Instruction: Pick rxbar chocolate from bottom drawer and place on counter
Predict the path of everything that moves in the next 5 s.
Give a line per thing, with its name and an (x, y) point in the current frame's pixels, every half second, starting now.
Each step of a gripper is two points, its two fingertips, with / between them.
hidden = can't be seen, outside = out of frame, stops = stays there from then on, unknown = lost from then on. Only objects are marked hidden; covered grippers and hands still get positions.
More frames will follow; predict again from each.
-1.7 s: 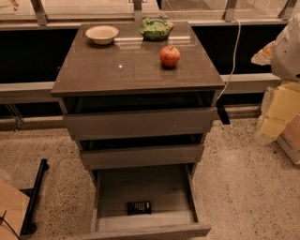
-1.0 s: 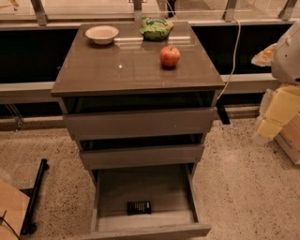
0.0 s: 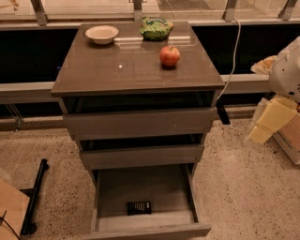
robot gripper: (251, 69)/(249, 142) (223, 95)/(216, 161) (208, 110)/(199, 170) (199, 121)/(189, 176) (188, 135)/(178, 185) (181, 145)/(171, 191) (177, 150)/(166, 192) (171, 154)/(160, 192) (165, 161)/(156, 195) (163, 164)/(153, 196) (158, 169)/(150, 200)

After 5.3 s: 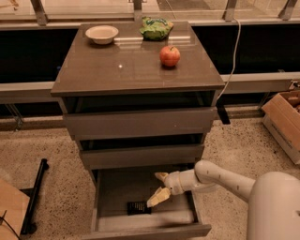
robot gripper: (155, 174)/(148, 204) (155, 174)/(147, 205) (154, 176)/(144, 205) (150, 181)/(140, 208) (149, 182)/(138, 208) (148, 184)/(137, 211) (145, 188)/(133, 217) (144, 191)/(132, 219) (142, 195)/(133, 215) (141, 199)/(134, 212) (139, 202)/(132, 212)

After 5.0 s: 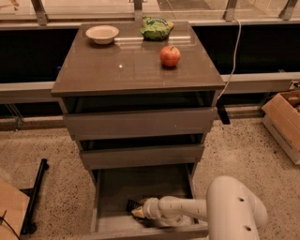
black rxbar chocolate bar: (137, 209) (140, 203) (149, 196) (156, 198) (157, 198) (159, 191) (162, 186) (153, 142) (135, 98) (116, 70) (114, 62)
robot gripper: (139, 202)/(132, 212) (141, 196)/(135, 206) (150, 188)/(143, 199) (155, 188)/(149, 200) (156, 187)/(148, 202) (158, 180)/(151, 194) (160, 173)/(153, 188) (151, 130)/(144, 147) (134, 84)/(127, 103) (114, 57)/(108, 76) (112, 49)/(105, 68)

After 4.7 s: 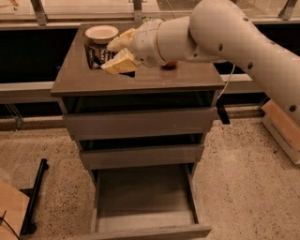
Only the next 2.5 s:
black rxbar chocolate bar: (110, 60) (115, 62) (120, 64) (121, 59) (123, 52) (125, 47)
robot gripper: (107, 47)/(102, 67) (114, 50)/(107, 68) (120, 53)/(112, 69) (120, 48)/(113, 63) (122, 42)/(116, 56) (125, 38)/(118, 52)

